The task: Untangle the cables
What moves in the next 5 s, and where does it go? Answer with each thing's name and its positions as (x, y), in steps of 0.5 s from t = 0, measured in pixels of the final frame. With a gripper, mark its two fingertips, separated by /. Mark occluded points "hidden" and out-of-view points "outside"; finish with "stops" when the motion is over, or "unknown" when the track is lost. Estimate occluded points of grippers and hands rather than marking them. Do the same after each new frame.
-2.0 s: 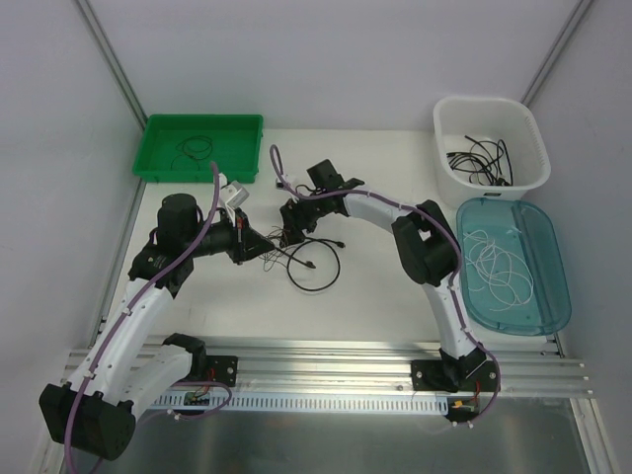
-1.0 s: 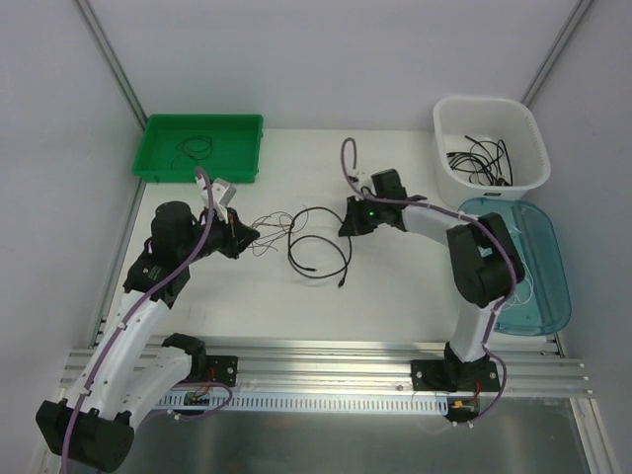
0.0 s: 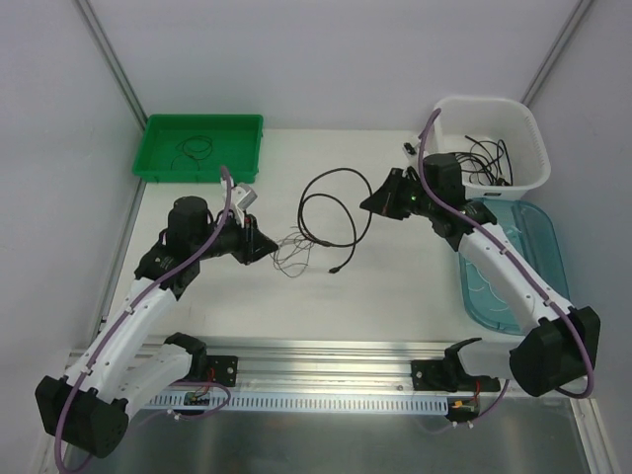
thick black cable: (334, 215) (329, 204) (346, 203) (403, 183) (482, 123) (489, 157) (488, 163) stops
thin brown wire: (292, 254) (327, 234) (328, 235) (329, 235) (329, 235) (329, 235) (329, 235) (329, 235) (327, 235) (326, 236) (328, 241)
thin brown wire: (294, 250) (327, 231) (328, 232) (329, 233) (329, 233) (329, 233) (329, 233) (329, 233) (328, 233) (326, 233) (325, 228)
robot's left gripper: (275, 242)/(277, 244) (282, 247)/(293, 258) (269, 248)/(294, 254) (239, 215)/(273, 218) (221, 221)/(256, 223) (224, 224)/(259, 227) (227, 225)/(262, 227) (231, 226)/(265, 229) (231, 226)/(265, 229) (234, 227)/(267, 230) (237, 228)/(270, 232)
robot's right gripper: (363, 204)/(364, 204) (357, 194)/(357, 194) (374, 193)/(374, 193) (433, 180)/(433, 180) (518, 130)/(518, 131) (509, 120)/(528, 140) (390, 181)/(406, 186) (355, 228)/(364, 227) (347, 234)/(353, 233) (343, 231)/(344, 231) (336, 208)/(336, 208)

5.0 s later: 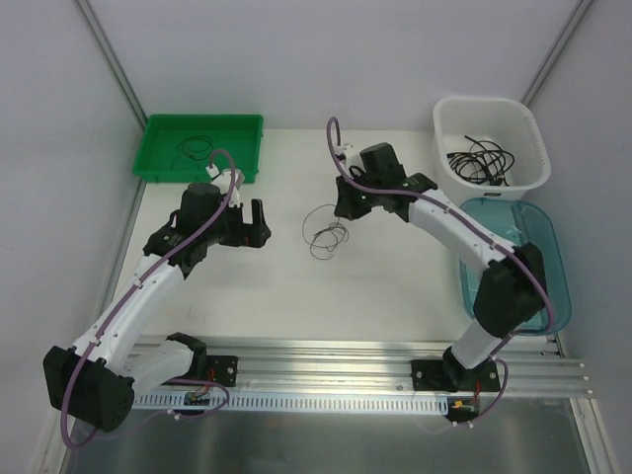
thin brown wire: (328, 241) (325, 246) (324, 251) (322, 256) (317, 262) (316, 269) (295, 284) (279, 288) (277, 281) (273, 270) hidden
thin brown wire: (325, 228) (325, 221) (325, 219) (326, 219) (326, 222) (340, 222) (358, 224) (400, 226) (364, 252) (335, 274) (328, 278)
robot's left gripper: (237, 228)/(270, 232) (251, 231)/(280, 237) (267, 235)/(292, 244) (300, 265)/(326, 272) (316, 267)/(336, 272) (311, 274)/(312, 275) (293, 270)/(295, 270) (266, 279)/(272, 278) (271, 273)/(272, 273) (262, 227)/(263, 227) (219, 156)/(221, 156)
robot's right gripper: (336, 213)/(336, 213) (340, 195)/(340, 195) (341, 194)/(341, 194) (341, 198)/(341, 198) (341, 207)/(341, 207) (375, 199)/(375, 199) (408, 199)/(408, 199) (418, 194)/(418, 194) (399, 204)/(399, 204) (371, 264)/(373, 264) (348, 272)/(375, 264)

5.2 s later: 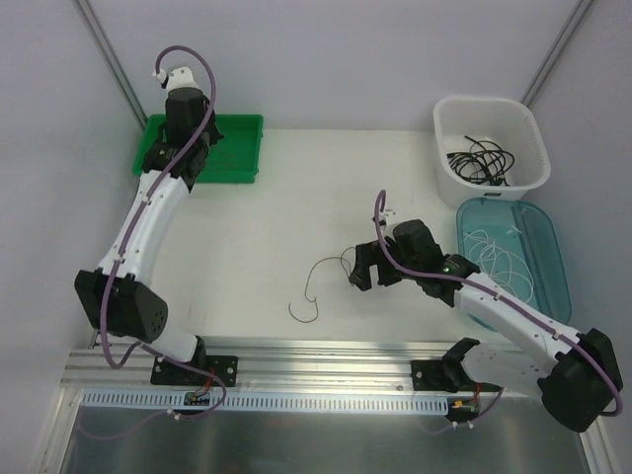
thin brown wire: (324, 279) (324, 279) (324, 279) (324, 279) (324, 279) (326, 280) (334, 281) (335, 267) (288, 199) (231, 112) (208, 136)
robot's left gripper: (207, 125)/(207, 125) (198, 102)/(199, 102) (198, 132)/(226, 121) (269, 184)/(300, 189) (296, 273)/(328, 278) (305, 289)/(331, 291) (320, 295)/(321, 295) (319, 270)/(319, 270) (276, 186)/(277, 186) (209, 101)/(210, 100) (192, 107)/(193, 106)
robot's right gripper: (350, 278)/(378, 268) (357, 284)/(385, 272) (358, 285)/(385, 273) (372, 286)/(401, 274) (380, 289)/(408, 279) (380, 289)/(409, 279) (380, 289)/(409, 280) (381, 289)/(410, 280) (381, 292)/(410, 283) (375, 298)/(403, 290) (374, 301)/(403, 293)

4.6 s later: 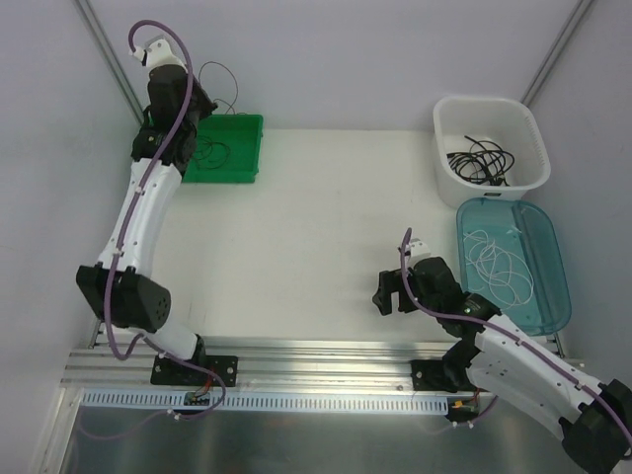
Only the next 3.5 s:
thin brown wire: (220, 94) (206, 147) stops
robot's left gripper: (203, 93)/(204, 92) (187, 116)/(195, 109) (177, 143)/(204, 125) (170, 185)/(202, 169) (151, 261)/(192, 256) (129, 289)/(171, 281) (121, 296)/(162, 283) (122, 296)/(162, 282)
robot's right gripper: (374, 298)/(402, 290) (375, 302)/(404, 294) (376, 298)/(406, 290) (400, 272)/(434, 267) (458, 262)/(499, 264) (495, 280)/(537, 285) (499, 286)/(542, 291) (500, 288)/(543, 292)

